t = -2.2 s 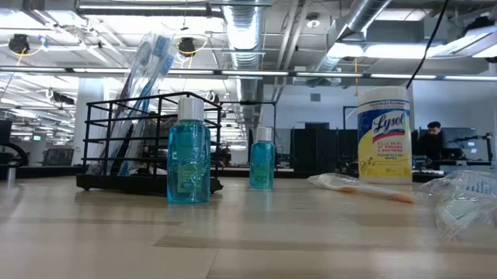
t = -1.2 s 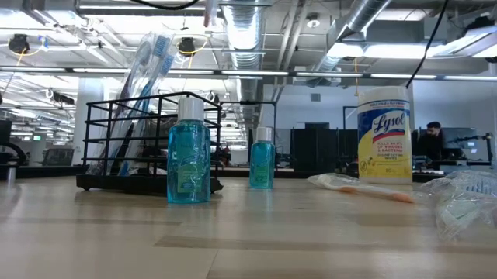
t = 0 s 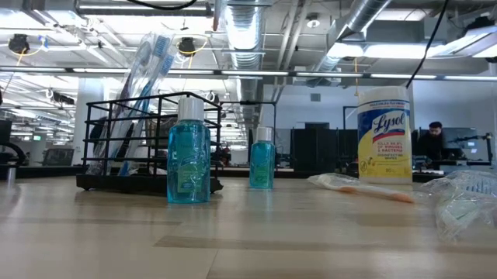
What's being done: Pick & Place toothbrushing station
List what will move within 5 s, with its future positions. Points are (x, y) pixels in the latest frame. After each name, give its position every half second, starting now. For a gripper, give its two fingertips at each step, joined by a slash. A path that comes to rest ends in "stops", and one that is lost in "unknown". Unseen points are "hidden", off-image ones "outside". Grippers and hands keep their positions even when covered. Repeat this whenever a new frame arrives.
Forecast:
pink toothbrush in clear wrapper: (217, 3) (223, 5) (210, 11) (197, 18) (186, 25) (182, 36) (182, 52) (182, 67) (182, 76) (179, 86) (177, 93)
robot's right gripper: outside outside outside outside outside outside outside (176, 34)/(176, 34) (175, 44)/(175, 44) (172, 57)/(172, 57) (173, 71)/(174, 75)

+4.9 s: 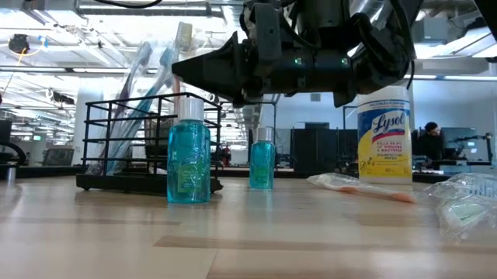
pink toothbrush in clear wrapper: (177, 95) (176, 89) (173, 85) (182, 83) (188, 82) stops
robot's right gripper: (173, 71)/(174, 75) (172, 68)/(174, 76) (180, 48)/(182, 59) (204, 51)/(206, 61) (245, 14)/(242, 26) (250, 24)/(249, 34) (255, 39)/(253, 48) stops

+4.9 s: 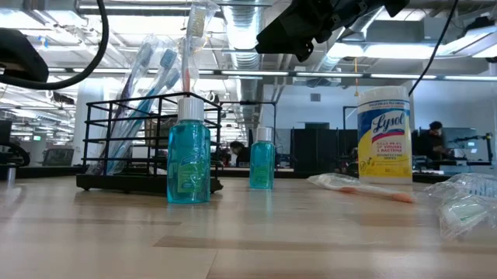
green toothbrush in clear wrapper: hidden hidden hidden hidden hidden hidden hidden hidden (36, 11) (84, 9) (104, 16)

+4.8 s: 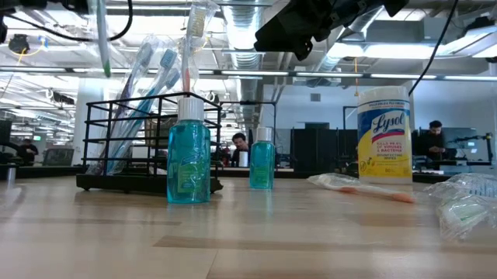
green toothbrush in clear wrapper: (101, 12) (109, 22) (113, 29) (116, 37) (119, 45) (120, 54) (121, 63) (122, 71) (117, 83) (112, 95) (110, 103)
robot's left gripper: outside outside outside (116, 6)/(116, 6) (119, 16)/(119, 16) (120, 21)/(120, 21) (128, 44)/(128, 44) (122, 50)/(122, 50) (111, 73)/(111, 73) (110, 77)/(110, 77) (112, 78)/(111, 77)

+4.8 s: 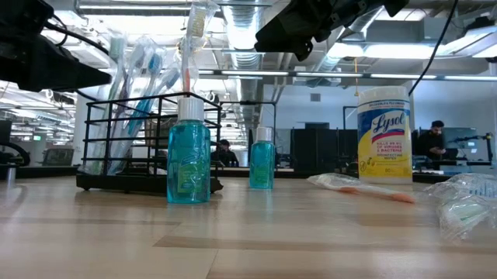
robot's left gripper: (111, 77)/(110, 77) (104, 74)/(99, 72) (103, 72)/(99, 71) (106, 63)/(106, 62) (122, 56)/(124, 55) (145, 91)/(146, 92) (156, 116)/(156, 116) (174, 129)/(174, 129) (179, 145)/(178, 146) (183, 149)/(177, 153) (172, 157)/(164, 162)
robot's right gripper: (256, 39)/(255, 48) (256, 40)/(255, 49) (256, 40)/(255, 49) (256, 40)/(255, 49) (254, 38)/(253, 47) (254, 41)/(253, 49) (254, 42)/(253, 50) (255, 44)/(254, 52) (260, 53)/(259, 60) (264, 59)/(262, 66) (264, 59)/(262, 66)

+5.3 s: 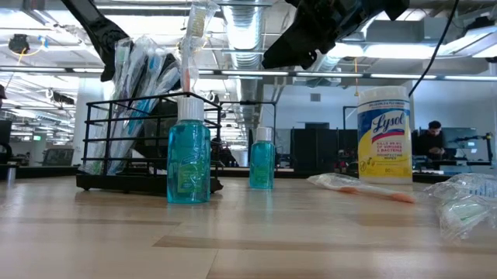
white toothbrush in clear wrapper: hidden hidden hidden hidden hidden (175, 124) (176, 104) (176, 71) (176, 37) (173, 30) (165, 19)
robot's left gripper: (169, 163)/(161, 167) (167, 170)/(159, 174) (168, 175)/(160, 179) (169, 178)/(166, 179) (166, 164)/(166, 164) (172, 131)/(172, 131) (173, 86)/(173, 86) (171, 49)/(171, 49) (169, 25)/(169, 25) (170, 22)/(170, 22) (165, 13)/(165, 13)
robot's right gripper: (264, 59)/(262, 66) (264, 59)/(262, 66) (264, 59)/(262, 66) (264, 59)/(262, 66) (264, 59)/(262, 66) (260, 53)/(259, 60) (245, 24)/(245, 34) (237, 8)/(239, 19) outside/(236, 6) outside/(203, 12) outside/(173, 12)

